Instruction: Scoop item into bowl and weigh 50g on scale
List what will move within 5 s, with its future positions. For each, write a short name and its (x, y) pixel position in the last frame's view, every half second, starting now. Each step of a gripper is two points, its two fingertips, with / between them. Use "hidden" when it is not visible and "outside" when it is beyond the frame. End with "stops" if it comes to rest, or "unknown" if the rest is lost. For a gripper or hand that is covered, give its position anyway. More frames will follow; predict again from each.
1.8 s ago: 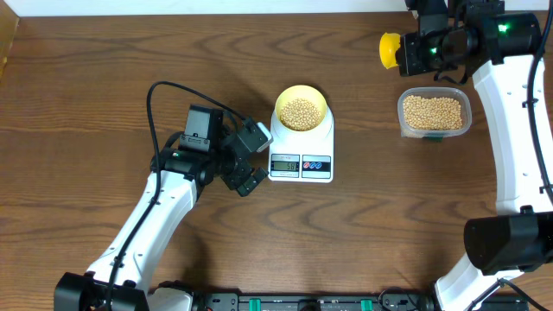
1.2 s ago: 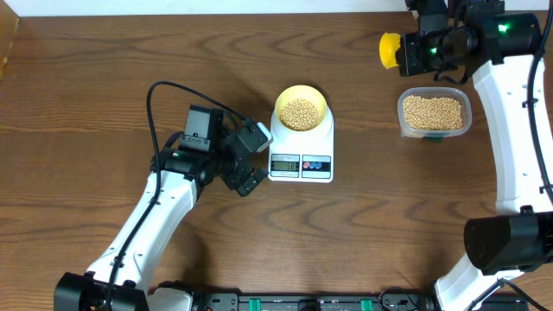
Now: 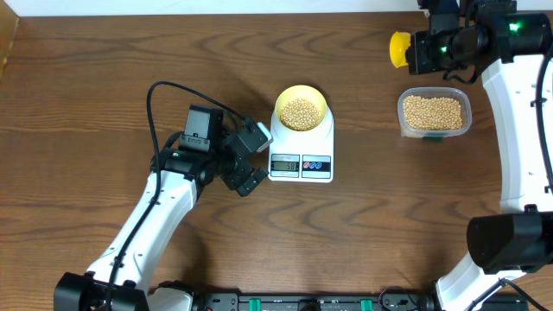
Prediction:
yellow scoop: (404, 50) (421, 53) (443, 65) (448, 74) (363, 63) (323, 66) (320, 67) (322, 67) (318, 69) stops
robot's right gripper: (407, 56)/(407, 56) (415, 55)/(415, 55) (456, 70)/(456, 70) (453, 81)/(453, 81) (362, 61)/(362, 61) (325, 71)/(325, 71) (327, 70)/(327, 70) (328, 70)/(328, 70) (323, 73)/(323, 73) stops

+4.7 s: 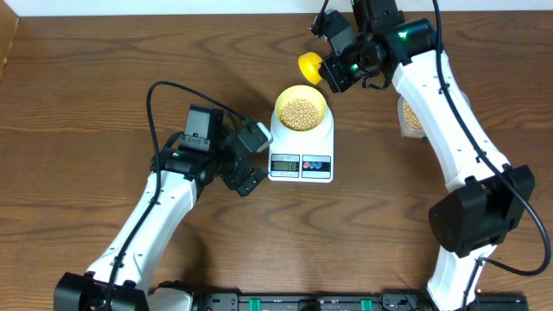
yellow scoop: (314, 69) (314, 69) (314, 71) (310, 78) (306, 85) (305, 91) (306, 95) (307, 99) (308, 102) (305, 103) (298, 106)
robot's right gripper: (321, 73)/(321, 73) (321, 73)/(321, 73) (321, 73)/(321, 73) (321, 73)/(321, 73) (318, 77)/(318, 77) (314, 93)/(314, 93) (313, 101)/(313, 101) (313, 102)/(313, 102) (313, 104)/(313, 104) (311, 107)/(311, 107) (306, 113)/(306, 113)

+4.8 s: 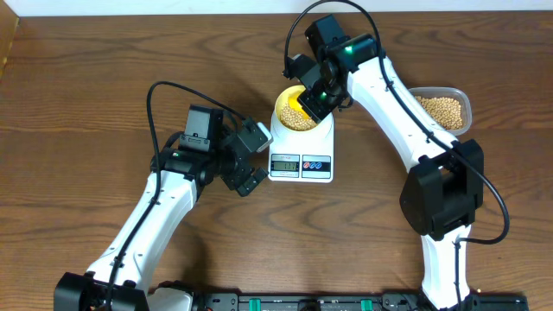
yellow scoop: (300, 104) (296, 109) (298, 110) (299, 108) (303, 104) (322, 93) (374, 88) (436, 99) (452, 106) (440, 110) (437, 109)
robot's right gripper: (307, 111)/(307, 111) (305, 116)/(305, 116) (307, 116)/(307, 116) (310, 113)/(310, 113) (315, 106)/(315, 106) (332, 97)/(332, 97) (388, 89)/(388, 89) (452, 103)/(452, 103) (462, 110)/(462, 110) (438, 112)/(438, 112) (437, 107)/(437, 107)

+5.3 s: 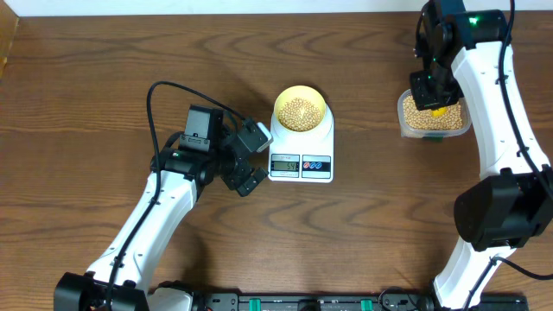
yellow scoop: (438, 105) (434, 105) (420, 103) (411, 100) (376, 74) (342, 74) (336, 74) (336, 74) (336, 74) (335, 70) (330, 71)
robot's right gripper: (433, 105)/(433, 105) (429, 105)/(429, 105) (420, 105)/(420, 105) (412, 104)/(412, 104) (376, 79)/(376, 79) (343, 78)/(343, 78) (342, 78)/(342, 78) (343, 79)/(343, 79) (343, 79)/(343, 79) (341, 75)/(341, 75) (333, 78)/(333, 78)

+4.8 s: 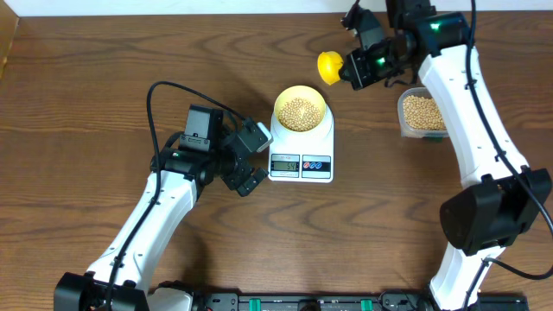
yellow scoop: (334, 68) (323, 75) (324, 76) (324, 74) (323, 70) (313, 74) (302, 91) (301, 98) (302, 100) (301, 102) (296, 105)
robot's right gripper: (340, 75)/(340, 75) (330, 81)/(330, 81) (331, 82)/(331, 82) (331, 82)/(331, 82) (329, 73)/(329, 73) (318, 82)/(318, 82) (309, 100)/(309, 100) (310, 107)/(310, 107) (310, 107)/(310, 107) (309, 108)/(309, 108) (308, 113)/(308, 113)

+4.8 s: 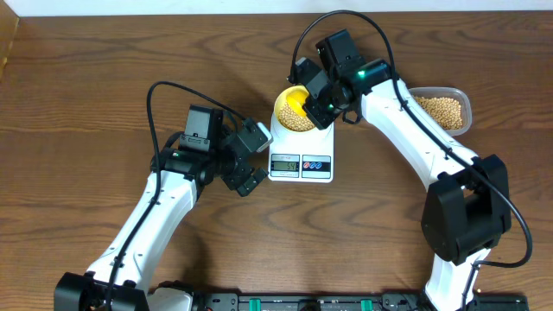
yellow scoop: (299, 104) (293, 107) (289, 108) (296, 102) (309, 94) (358, 85) (402, 81) (431, 97) hidden hidden (364, 66)
robot's right gripper: (308, 111)/(308, 111) (305, 117)/(305, 117) (298, 121)/(298, 121) (304, 114)/(304, 114) (321, 101)/(321, 101) (354, 91)/(354, 91) (426, 90)/(426, 90) (452, 111)/(452, 111) (438, 104)/(438, 104) (429, 98)/(429, 98) (360, 74)/(360, 74)

